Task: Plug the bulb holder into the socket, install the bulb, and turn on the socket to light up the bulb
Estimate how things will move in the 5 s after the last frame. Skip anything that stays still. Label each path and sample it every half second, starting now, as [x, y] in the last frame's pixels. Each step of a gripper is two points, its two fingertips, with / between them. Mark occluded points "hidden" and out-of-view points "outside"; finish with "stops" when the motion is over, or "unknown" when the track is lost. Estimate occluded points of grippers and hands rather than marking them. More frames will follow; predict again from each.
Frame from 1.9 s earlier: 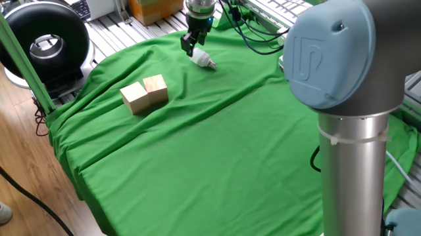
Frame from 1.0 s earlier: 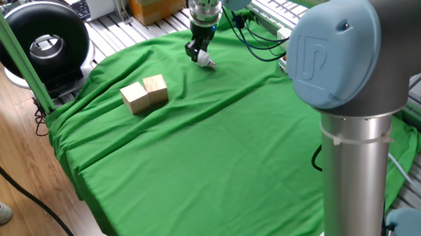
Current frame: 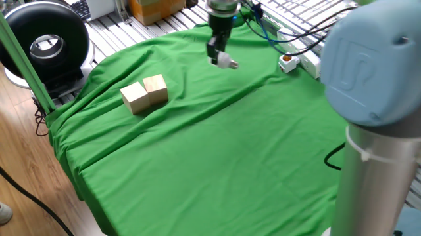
white light bulb: [222, 60] [241, 69] [247, 71] [240, 81] stops
gripper: [216, 63]/[221, 56] [234, 73]/[236, 63] [241, 76]/[242, 65] [242, 77]/[242, 65] [250, 77]/[250, 64] [248, 77]/[249, 64] [249, 74]/[250, 63] [257, 71]/[255, 59] [240, 78]/[239, 64] [230, 85]/[230, 71] [234, 83]/[233, 67]

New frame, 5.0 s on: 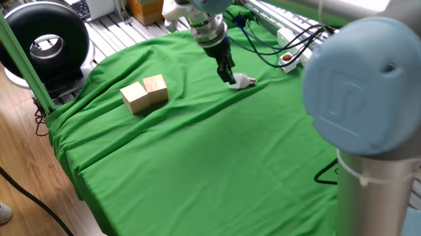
gripper: [233, 83]/[232, 68] [243, 79]/[241, 64] [248, 76]/[245, 61] [232, 78]/[231, 63] [229, 81]/[229, 64] [230, 84]/[229, 68] [230, 85]/[229, 68] [229, 86]/[228, 69] [237, 79]/[235, 62] [240, 76]/[237, 59] [233, 82]/[230, 62]

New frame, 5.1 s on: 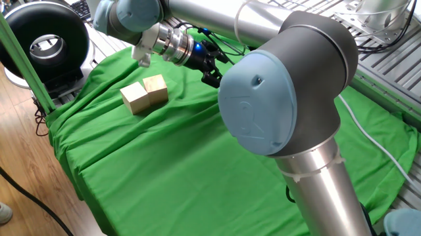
gripper: [233, 83]/[230, 63] [236, 87]/[234, 68] [234, 85]/[230, 67] [235, 82]/[230, 66] [237, 83]/[232, 67] [236, 84]/[232, 69] stops

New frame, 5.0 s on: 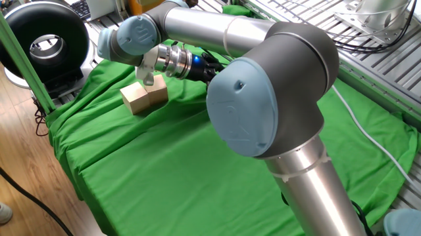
white light bulb: hidden hidden hidden hidden hidden hidden [222, 76] [222, 72] [225, 61] [229, 51] [235, 46]
gripper: [235, 85]/[232, 72] [236, 86]/[232, 72] [237, 85]/[234, 73] [238, 83]/[237, 76] [236, 76]/[236, 75] [237, 67]/[237, 67] [226, 72]/[226, 72] [215, 71]/[215, 71] [220, 62]/[220, 61] [223, 52]/[223, 51] [232, 41]/[232, 40]

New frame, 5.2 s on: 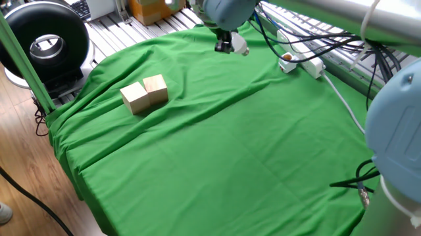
white light bulb: [238, 44] [242, 39] [254, 29] [256, 25] [248, 25] [255, 27] [262, 30] [266, 32] [278, 33] [285, 36] [284, 39]
gripper: [233, 44]/[233, 43] [237, 37]/[237, 37] [254, 24]/[254, 24] [250, 23]/[250, 22] [240, 23]/[240, 23] [253, 24]/[253, 24] [260, 26]/[260, 26] [265, 27]/[265, 27] [279, 28]/[280, 28] [283, 32]/[283, 32] [281, 36]/[281, 36]

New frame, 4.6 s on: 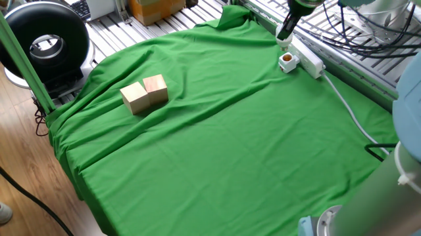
white light bulb: [284, 37] [284, 39] [286, 43] [287, 45] [288, 47] [289, 49] [289, 49] [290, 49] [291, 49] [291, 48] [286, 49]
gripper: [282, 33]/[282, 33] [281, 37]/[281, 36] [284, 40]/[284, 39] [284, 41]/[284, 41] [286, 43]/[286, 43] [287, 45]/[287, 45] [288, 46]/[288, 46] [287, 47]/[290, 43] [286, 51]/[292, 39] [289, 51]/[295, 37] [293, 46]/[297, 31]

